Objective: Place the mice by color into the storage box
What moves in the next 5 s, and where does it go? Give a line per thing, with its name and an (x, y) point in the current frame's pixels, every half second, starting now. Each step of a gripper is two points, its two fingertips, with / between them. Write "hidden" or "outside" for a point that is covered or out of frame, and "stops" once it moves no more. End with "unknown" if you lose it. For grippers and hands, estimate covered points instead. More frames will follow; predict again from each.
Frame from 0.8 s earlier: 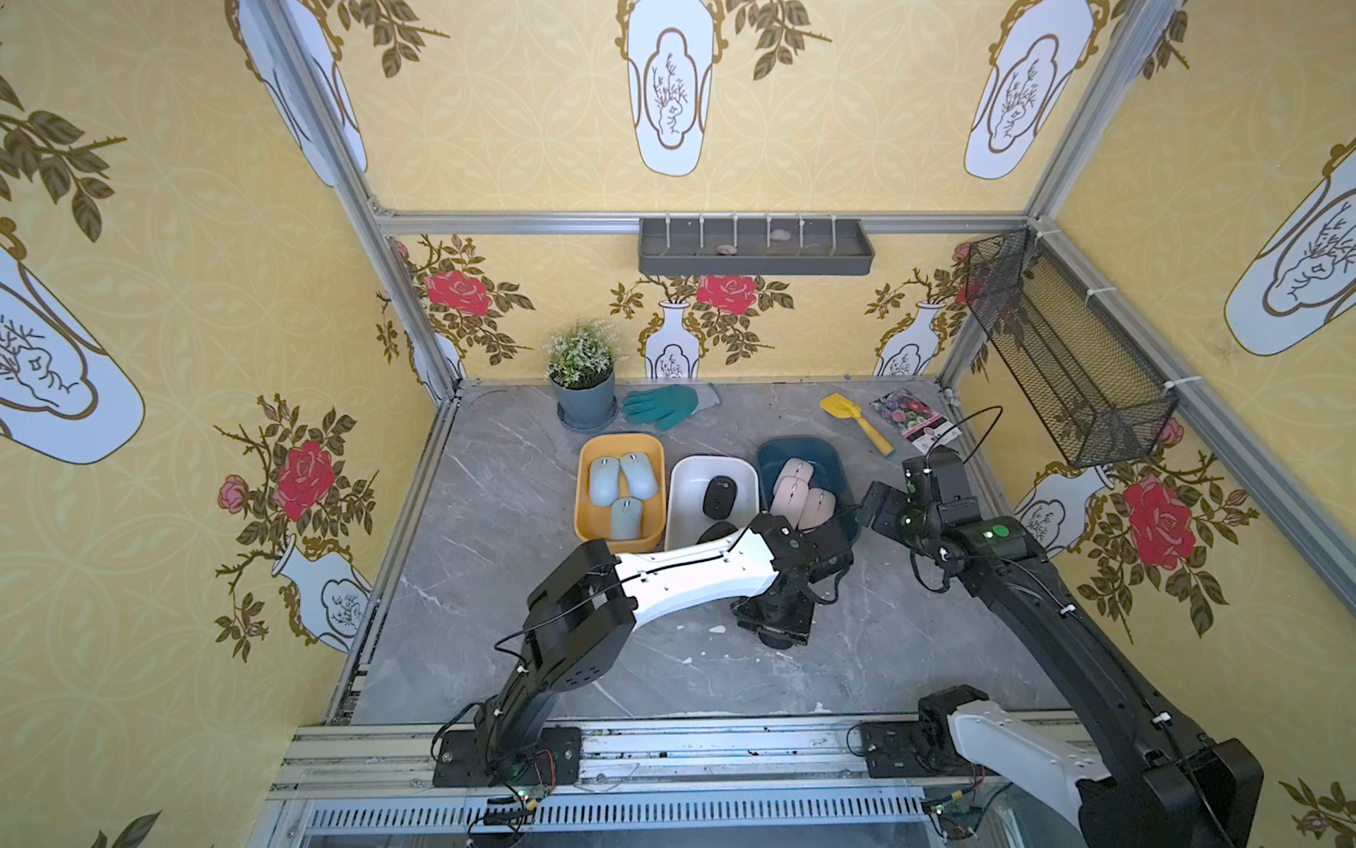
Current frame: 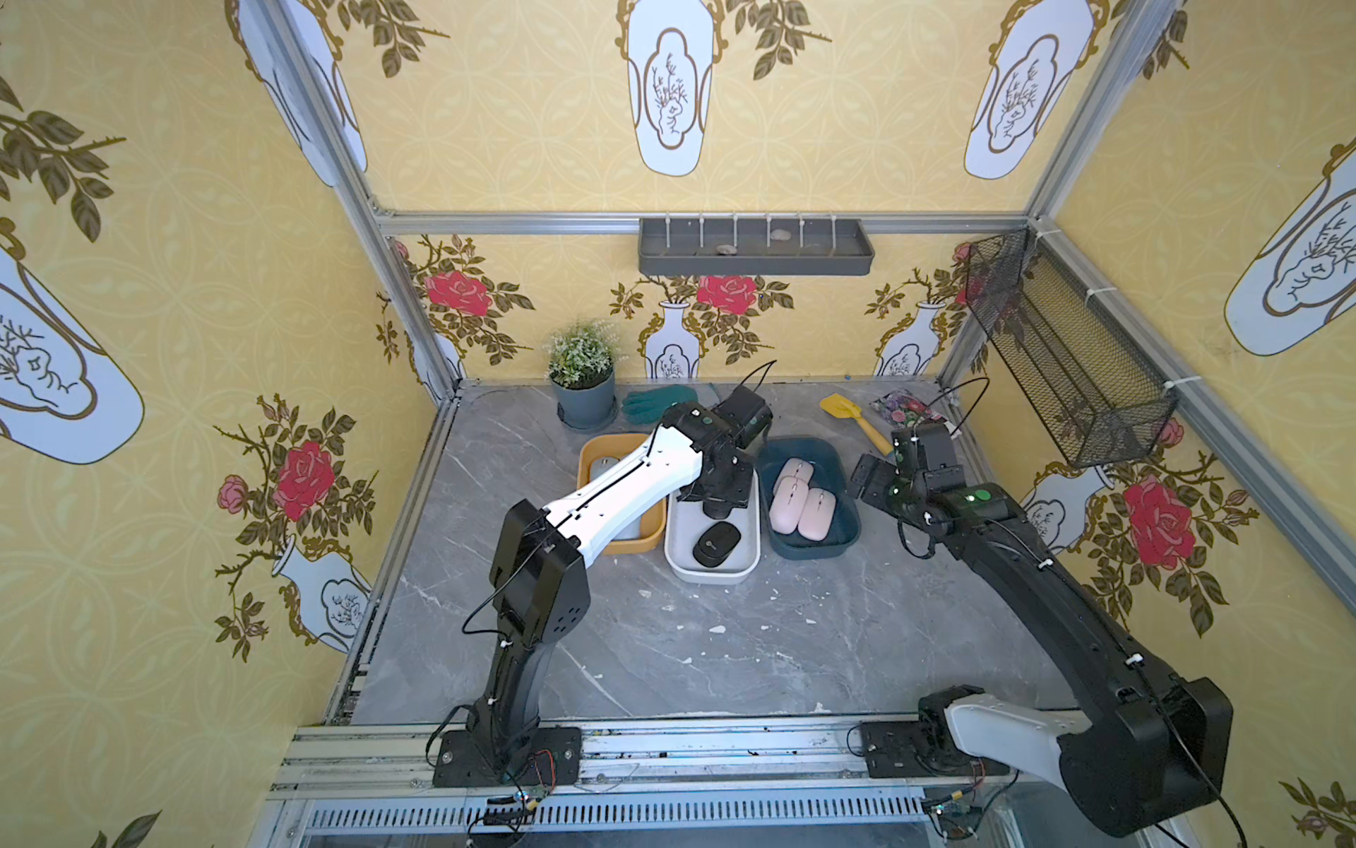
robot's left gripper: (707, 493)/(738, 498) (699, 493)/(727, 497) (698, 503)/(725, 506) (693, 495)/(730, 499) (673, 446)/(718, 452) (540, 472)/(601, 476) (491, 501)/(550, 501) (483, 494)/(542, 495) (490, 514)/(545, 512) stops
robot's right gripper: (854, 474)/(906, 498) (845, 476)/(895, 497) (840, 477)/(890, 497) (840, 474)/(890, 495) (841, 446)/(893, 463) (841, 445)/(897, 444) (874, 466)/(928, 472) (896, 478)/(950, 490) (907, 492)/(961, 505) (899, 511)/(950, 525) (896, 510)/(946, 523)

